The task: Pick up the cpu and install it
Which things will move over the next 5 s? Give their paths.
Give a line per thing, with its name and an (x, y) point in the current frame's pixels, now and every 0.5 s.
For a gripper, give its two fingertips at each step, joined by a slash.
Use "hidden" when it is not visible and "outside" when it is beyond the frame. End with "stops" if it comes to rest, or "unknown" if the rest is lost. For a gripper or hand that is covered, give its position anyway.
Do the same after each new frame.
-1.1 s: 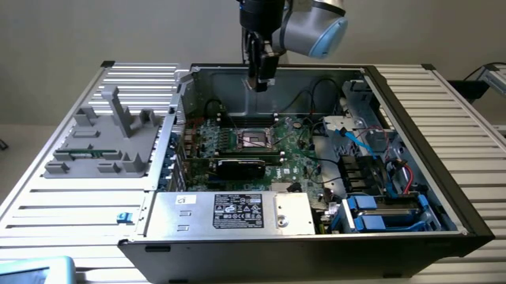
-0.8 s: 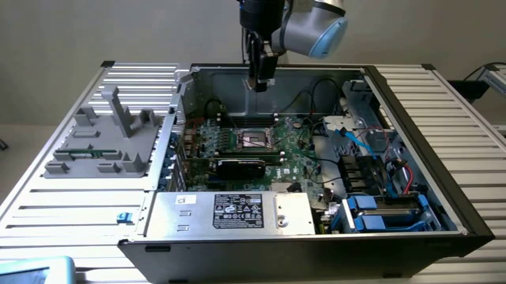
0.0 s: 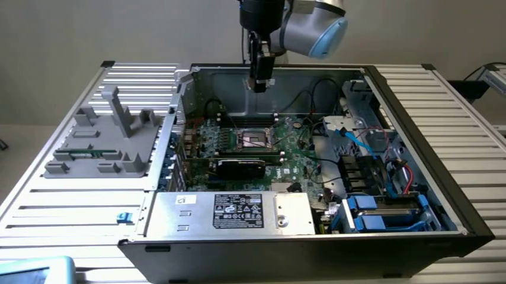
square silver CPU: (257, 85) (257, 85) (257, 86) (258, 86) (258, 86) (258, 86) (258, 87) (258, 90) (258, 93) (258, 97) (258, 100)
gripper: (259, 91)/(255, 79) (259, 91)/(256, 79) (259, 91)/(256, 79) (258, 91)/(257, 79) (257, 91)/(257, 79) (257, 92)/(257, 79) (258, 92)/(258, 80) (258, 95)/(258, 82) (258, 99)/(258, 87) (258, 103)/(258, 90) (258, 106)/(258, 93)

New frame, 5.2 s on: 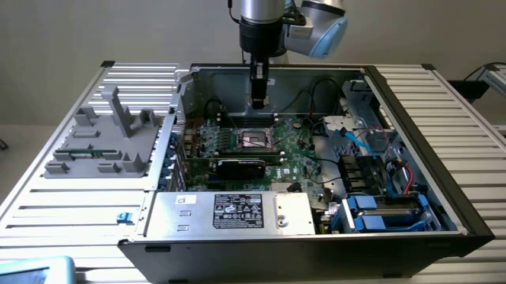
square silver CPU: (258, 102) (258, 105) (257, 109) (257, 112) (257, 116) (257, 117) (257, 118) (257, 121) (256, 124) (256, 127) (256, 130)
gripper: (258, 108)/(258, 94) (258, 111)/(258, 98) (258, 115)/(258, 101) (257, 119)/(257, 105) (257, 121)/(257, 107) (257, 121)/(257, 107) (257, 122)/(257, 109) (257, 125)/(257, 111) (257, 128)/(257, 114) (257, 131)/(256, 117) (257, 134)/(256, 120)

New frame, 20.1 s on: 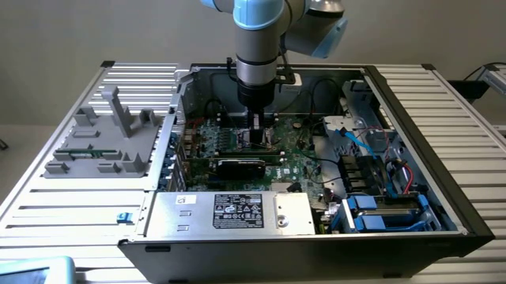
gripper: (255, 146)/(254, 132) (255, 147)/(254, 131) (255, 146)/(254, 130) (256, 140)/(255, 124) (256, 134)/(255, 117) (257, 126)/(256, 110) (257, 119)/(256, 103) stops

